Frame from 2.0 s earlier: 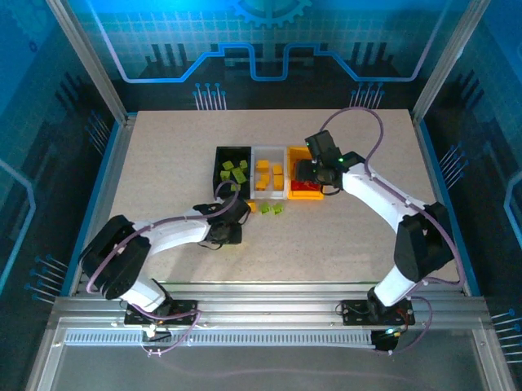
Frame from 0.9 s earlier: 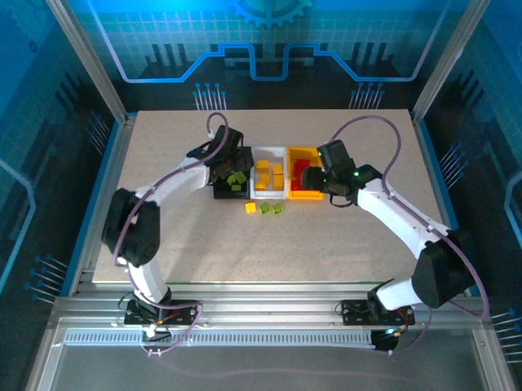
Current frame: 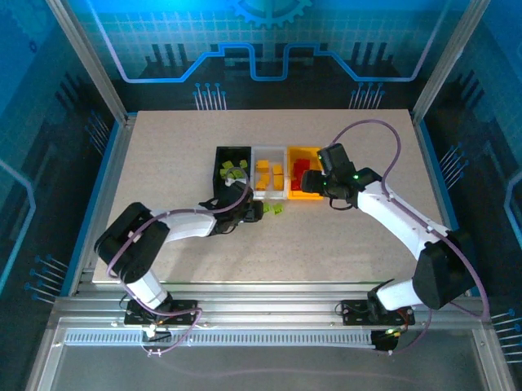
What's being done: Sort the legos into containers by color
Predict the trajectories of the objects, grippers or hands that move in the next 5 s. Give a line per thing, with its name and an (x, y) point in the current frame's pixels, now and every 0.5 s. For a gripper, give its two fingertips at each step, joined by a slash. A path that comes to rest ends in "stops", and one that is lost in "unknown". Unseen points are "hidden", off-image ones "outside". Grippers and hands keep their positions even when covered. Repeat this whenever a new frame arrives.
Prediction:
green lego brick: (265, 208) (266, 207) (266, 207) (266, 207) hidden hidden hidden hidden hidden hidden (239, 178)
robot's left gripper: (238, 207)/(257, 208) (242, 206)/(254, 206) (250, 196)/(259, 196) (259, 166)/(272, 164) (256, 181)/(283, 180) (247, 221)/(265, 222) (254, 208)/(271, 210) (263, 205)/(272, 206) (253, 206)/(262, 207) (227, 169)/(236, 166) (231, 170)/(257, 162)
robot's right gripper: (308, 182)/(327, 185) (308, 182)/(328, 185) (310, 187)/(329, 190) (311, 190)/(330, 193) stops

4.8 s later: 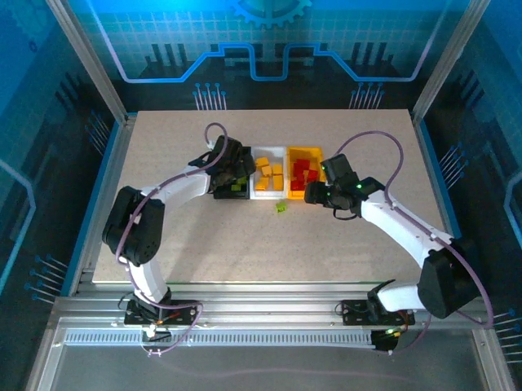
green lego brick: (281, 207) hidden hidden hidden hidden hidden hidden (236, 168) stops
robot's left gripper: (223, 173)/(247, 165) (258, 202)/(283, 203) (270, 210)/(291, 214) (276, 205)/(288, 208) (274, 204)/(283, 205) (228, 159)/(237, 156) (230, 158)/(245, 153) (214, 140)/(241, 132) (169, 148)/(199, 143) (160, 180)/(188, 176) (164, 186)/(191, 184)
robot's right gripper: (311, 194)/(330, 197) (315, 194)/(335, 198) (320, 191)/(340, 196) (323, 192)/(342, 197) (324, 194)/(343, 199) (323, 195)/(342, 200) (324, 194)/(343, 199) (323, 189)/(350, 197) (339, 181)/(367, 191) (345, 176)/(374, 186) (355, 173)/(385, 177)

